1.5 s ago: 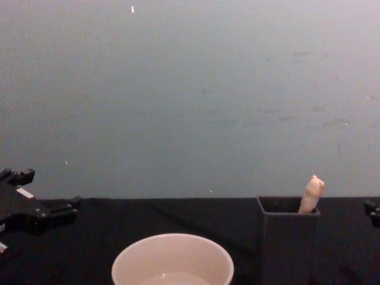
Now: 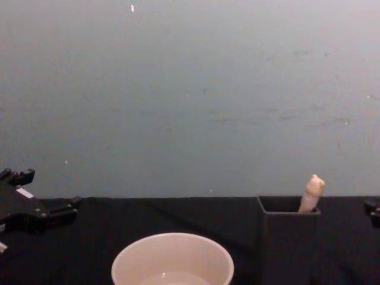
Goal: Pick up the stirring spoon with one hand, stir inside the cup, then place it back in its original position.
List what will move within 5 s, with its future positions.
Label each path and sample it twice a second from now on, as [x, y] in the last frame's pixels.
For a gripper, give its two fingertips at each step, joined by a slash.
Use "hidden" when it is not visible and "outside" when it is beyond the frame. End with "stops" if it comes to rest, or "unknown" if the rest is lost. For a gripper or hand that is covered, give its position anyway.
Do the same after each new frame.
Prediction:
metal spoon with beige handle: [298, 229] [298, 229] [298, 229] [298, 229] [298, 229] [298, 229] [298, 229] [298, 229] [298, 229] [301, 201] [305, 172]
robot's right gripper: [371, 207]/outside [371, 206]/outside [365, 201]/outside [330, 211]/[369, 187] [298, 205]/[335, 186] [280, 193]/[318, 181] [277, 194]/[316, 182] [280, 193]/[310, 183] [291, 190]/[303, 186] [293, 189]/[302, 186] [299, 149]/[308, 147]

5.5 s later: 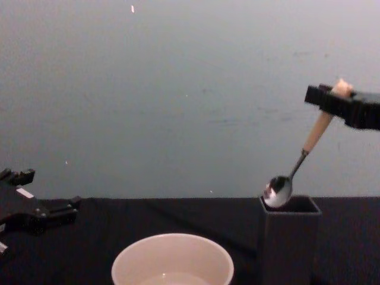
metal spoon with beige handle: [308, 144] [281, 123] [251, 130] [214, 181] [187, 218] [175, 232] [179, 233] [192, 237] [190, 240] [167, 235] [175, 227]
robot's right gripper: [312, 92]/[321, 91] [303, 61]/[311, 60] [239, 72]/[246, 70] [191, 135]/[198, 129] [171, 179]/[178, 171] [156, 192]/[163, 183] [156, 193]/[163, 184] [178, 194]/[185, 185] [171, 207]/[177, 197] [144, 193]/[152, 184] [161, 182]/[168, 174]

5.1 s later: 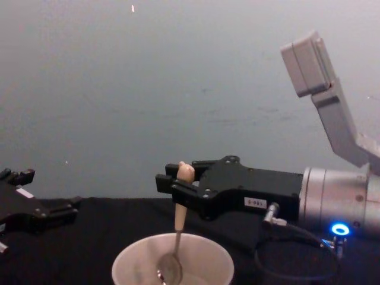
metal spoon with beige handle: [179, 225] [200, 228] [190, 247] [169, 246] [175, 234] [192, 234] [194, 247] [171, 259] [177, 245] [184, 232] [196, 242]
robot's right gripper: [162, 181]/[170, 174] [185, 185]/[192, 177] [178, 200]/[185, 191] [143, 202]/[151, 193] [160, 188]/[168, 181] [178, 191]/[185, 183] [179, 205]/[186, 196] [143, 209]/[151, 200] [153, 191]/[161, 183] [167, 190]/[174, 183] [183, 195]/[190, 187]

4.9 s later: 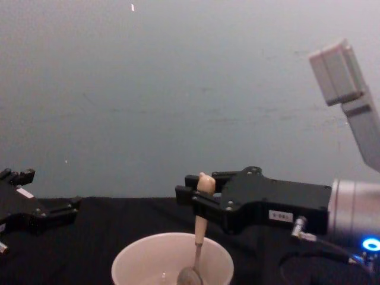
metal spoon with beige handle: [199, 236] [183, 265] [159, 242] [175, 232] [179, 225] [187, 207] [220, 135] [273, 106] [303, 115] [311, 131] [309, 148]
robot's right gripper: [182, 193]/[189, 185] [164, 220]/[171, 210] [140, 198]/[148, 189] [160, 187]/[168, 179] [163, 187]/[170, 180] [165, 164]/[173, 157] [202, 73]/[210, 68] [268, 44]/[275, 40] [314, 66]/[322, 62] [312, 82]/[319, 77] [301, 96]/[308, 92]

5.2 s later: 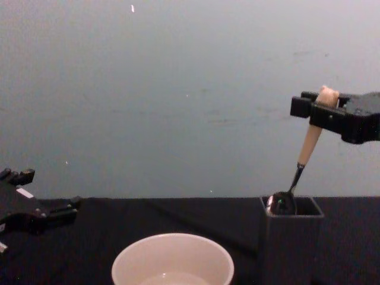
metal spoon with beige handle: [305, 156] [299, 176] [294, 197] [292, 212] [292, 220] [293, 225] [297, 228] stops
robot's right gripper: [296, 106]/[303, 102] [290, 127]/[298, 124] [285, 151]/[293, 148] [285, 164]/[293, 161] [285, 172]/[293, 170] [286, 179]/[293, 177] [285, 180]/[294, 177] [275, 182]/[299, 174] [275, 160]/[308, 151] [326, 120]/[371, 113] [326, 201]/[373, 191]

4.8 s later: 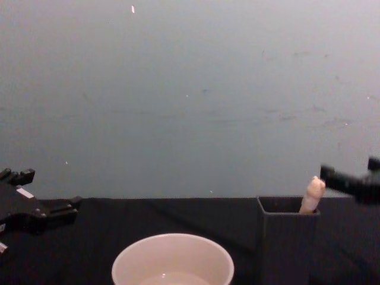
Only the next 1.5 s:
robot's right gripper: [326, 176]/[373, 167] [326, 213]/[373, 203] stops

